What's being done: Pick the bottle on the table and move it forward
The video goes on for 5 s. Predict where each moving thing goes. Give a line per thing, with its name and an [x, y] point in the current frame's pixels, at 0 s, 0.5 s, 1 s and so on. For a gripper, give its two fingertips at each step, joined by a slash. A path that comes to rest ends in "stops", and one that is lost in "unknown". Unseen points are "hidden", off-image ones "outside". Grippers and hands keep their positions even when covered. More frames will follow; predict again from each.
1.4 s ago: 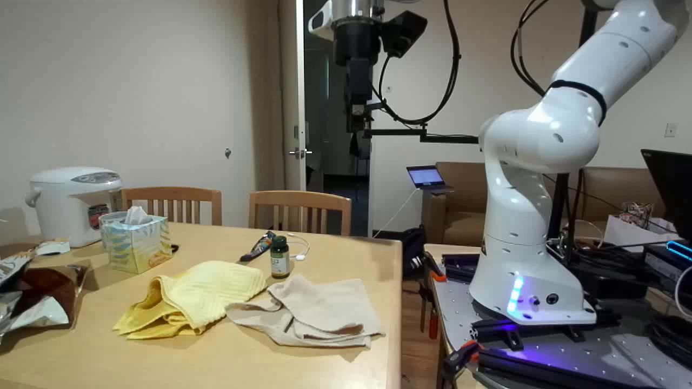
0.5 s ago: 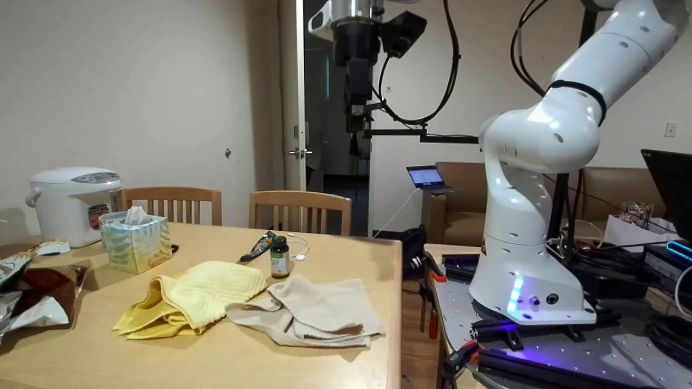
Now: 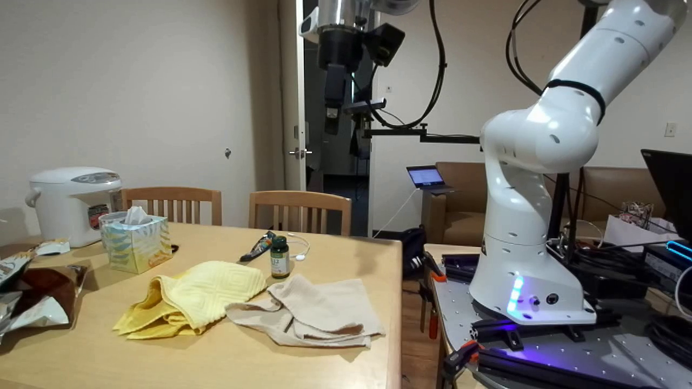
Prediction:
gripper: [333, 134]/[331, 133] [315, 144]/[307, 144] [286, 162]/[273, 165] [278, 187]/[263, 193] [277, 195]/[262, 202] [276, 200]/[261, 209] [283, 211]/[266, 221] [286, 222]/[265, 228] [290, 232]/[272, 243] [282, 233]/[266, 246] [294, 240]/[277, 252]

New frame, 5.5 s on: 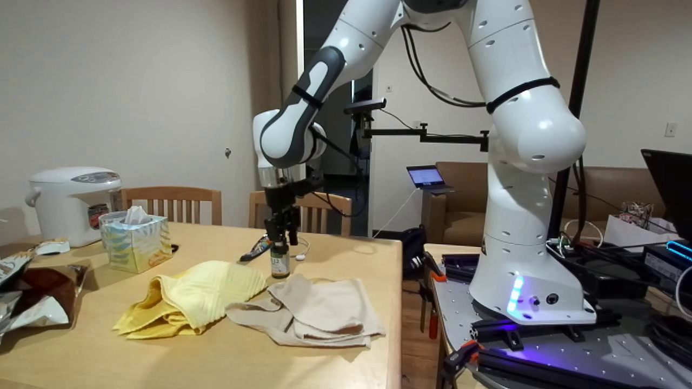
small green bottle with white label: [280, 257] [280, 257] [280, 257] [280, 257] [280, 257] [278, 254] [273, 242] [262, 227] [244, 213] [226, 199] [218, 214]
gripper: [294, 245]/[284, 254] [292, 238]/[279, 248] [292, 234]/[276, 246] [286, 233]/[271, 244] [285, 242]/[278, 248] [284, 241]/[277, 246] [278, 227]/[271, 232] [269, 210]/[261, 214] [249, 188]/[240, 191] [233, 181]/[223, 184] [223, 198]/[213, 202]

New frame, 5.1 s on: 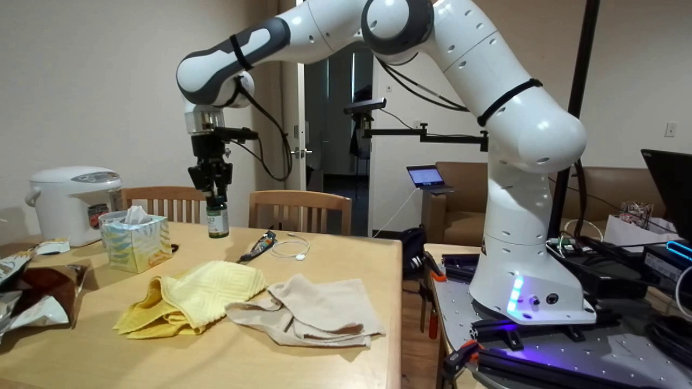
small green bottle with white label: [217, 217] [213, 234] [213, 234] [218, 227] [225, 229] stops
gripper: [223, 202]/[213, 205] [219, 221]/[209, 225] [220, 220]/[210, 225] [223, 212]/[214, 217] [230, 216]/[221, 220] stops

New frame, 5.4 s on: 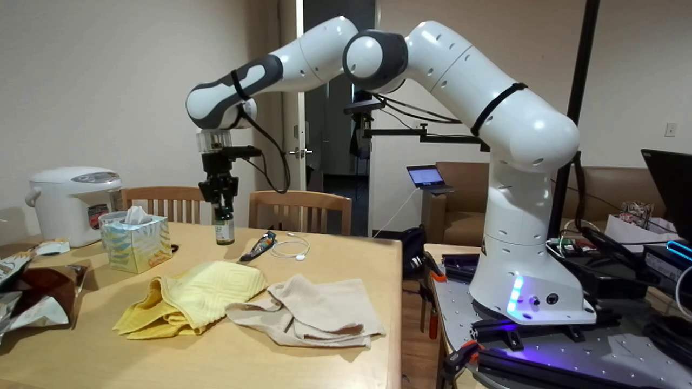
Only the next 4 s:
small green bottle with white label: [224, 226] [224, 235] [224, 243] stops
gripper: [230, 212]/[221, 216] [228, 223]/[219, 227] [230, 228]/[221, 232] [231, 226]/[222, 230] [229, 230]/[220, 234] [232, 224]/[215, 231] [231, 208]/[212, 215] [235, 205]/[215, 211] [231, 214]/[209, 218]

